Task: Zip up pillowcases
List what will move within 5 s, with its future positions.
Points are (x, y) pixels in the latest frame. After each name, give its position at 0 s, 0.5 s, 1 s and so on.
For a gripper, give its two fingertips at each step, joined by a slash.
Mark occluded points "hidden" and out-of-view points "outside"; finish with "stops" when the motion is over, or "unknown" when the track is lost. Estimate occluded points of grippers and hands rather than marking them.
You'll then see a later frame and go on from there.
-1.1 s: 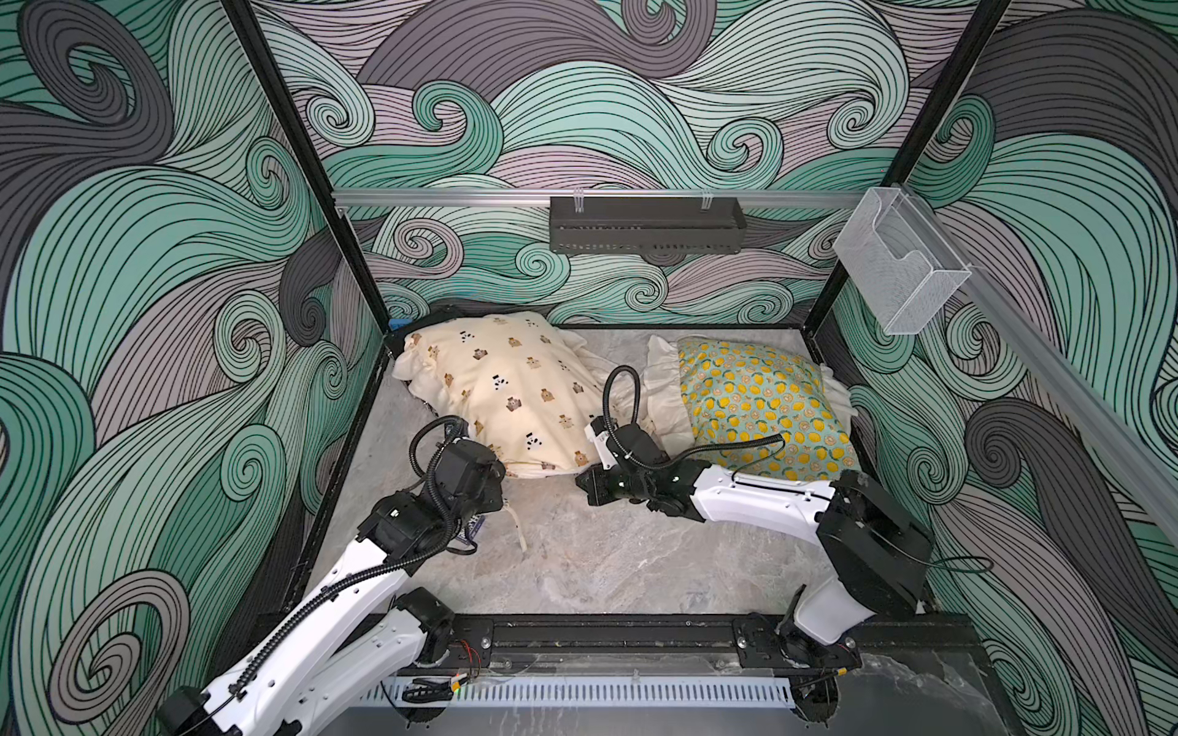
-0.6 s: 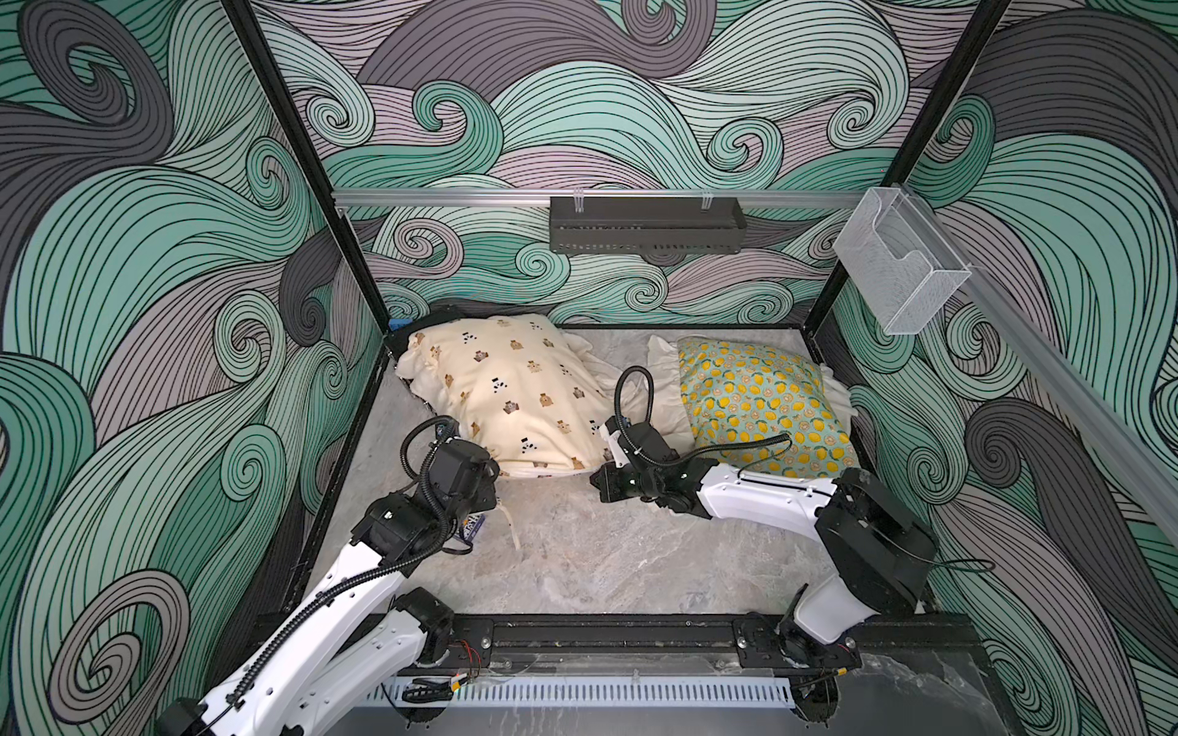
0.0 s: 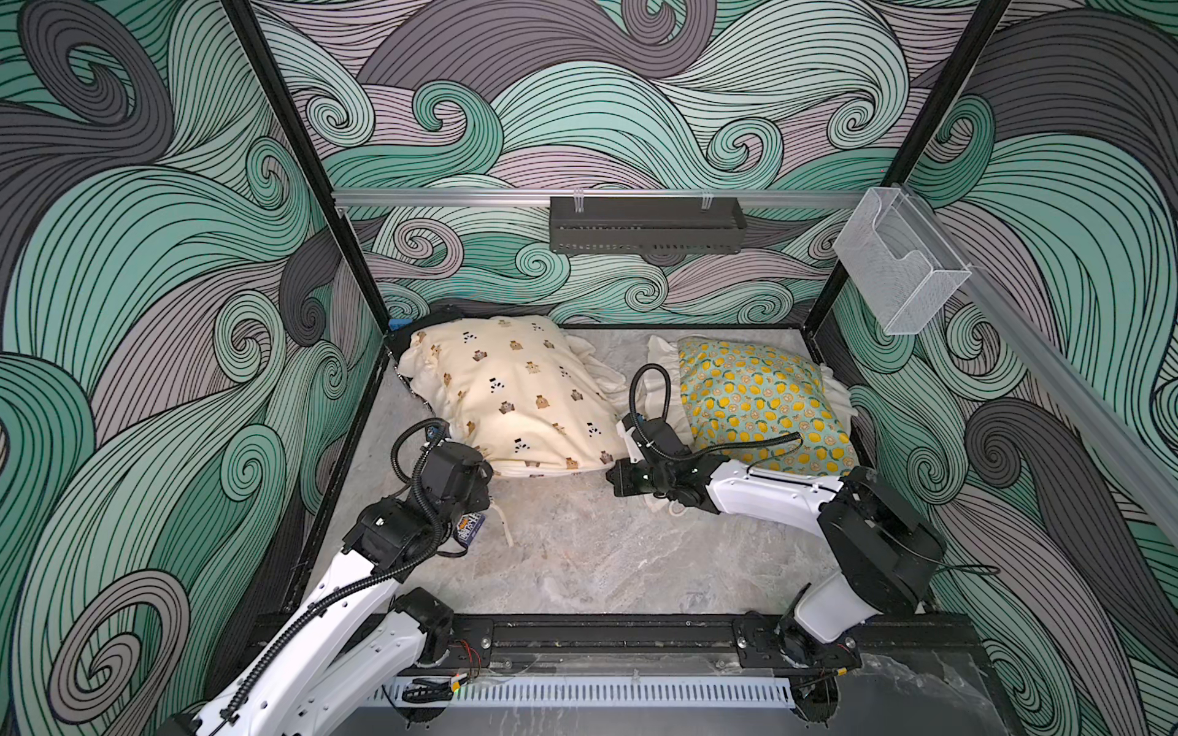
cream bear-print pillow: (515, 394) (517, 394) (519, 394) (521, 397) (523, 399) (523, 399) (523, 401) (520, 397) (523, 393) (567, 399) (582, 408)
robot's left gripper: (465, 476)/(469, 475) (460, 477)/(463, 476) (456, 475)/(459, 474) (459, 472)/(463, 471) (458, 471)/(462, 470) (457, 472)/(461, 471) (461, 472)/(465, 471) (462, 471)/(466, 470) (461, 452)/(464, 451) (475, 406)/(478, 405) (482, 440)/(486, 440)
robot's right gripper: (609, 476)/(609, 476) (622, 472)/(622, 471) (635, 464)/(636, 464) (639, 462)/(640, 462) (621, 430)/(643, 432) (579, 411)/(607, 418) (568, 410)/(586, 415) (573, 408)/(577, 409) (574, 372)/(575, 373) (623, 337)/(624, 337) (599, 389)/(600, 389)

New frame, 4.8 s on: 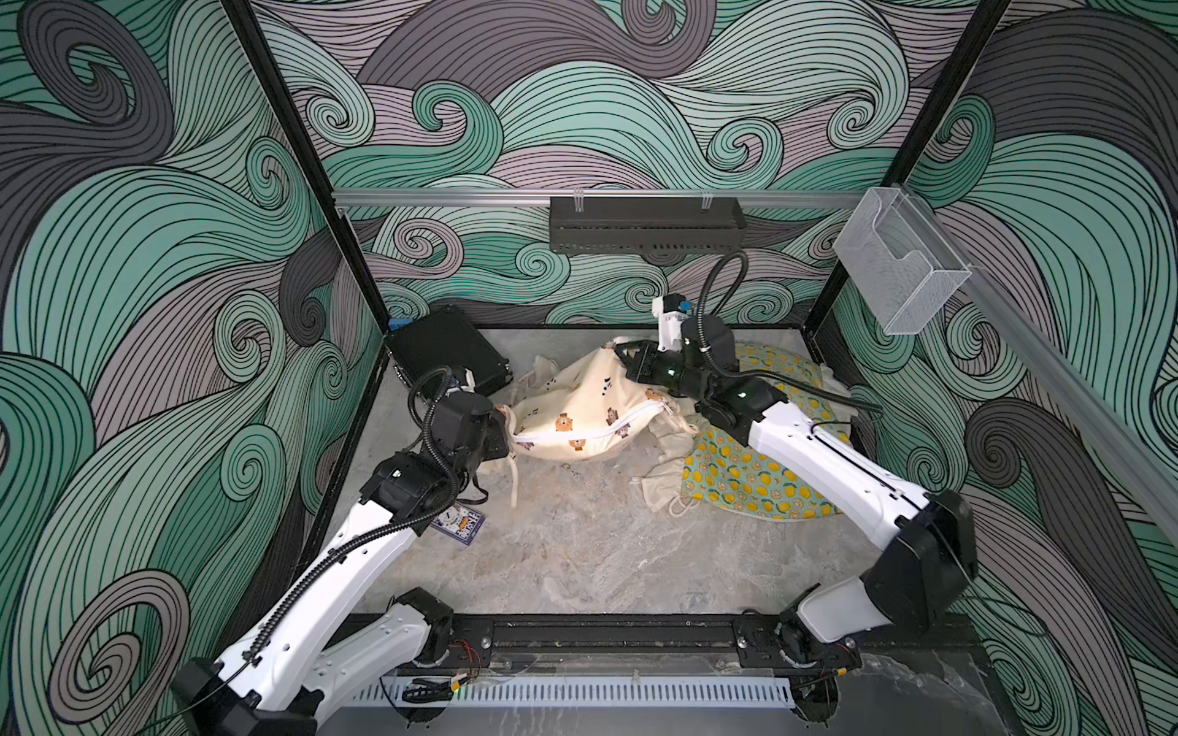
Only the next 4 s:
cream bear-print pillow: (591, 405) (568, 412) (565, 419) stops
robot's left gripper: (486, 420)/(490, 420) (474, 447)/(477, 446) (475, 467)/(480, 466) (436, 465)/(476, 450) (426, 428)/(474, 404) (388, 436)/(432, 411) (400, 440)/(444, 423) (414, 438)/(458, 427) (415, 435)/(459, 423)
robot's right gripper: (618, 349)/(618, 349) (575, 407)/(576, 407) (578, 429)/(581, 429) (583, 421)/(609, 419) (679, 371)/(721, 379) (754, 412)/(802, 424) (741, 423)/(787, 429) stops

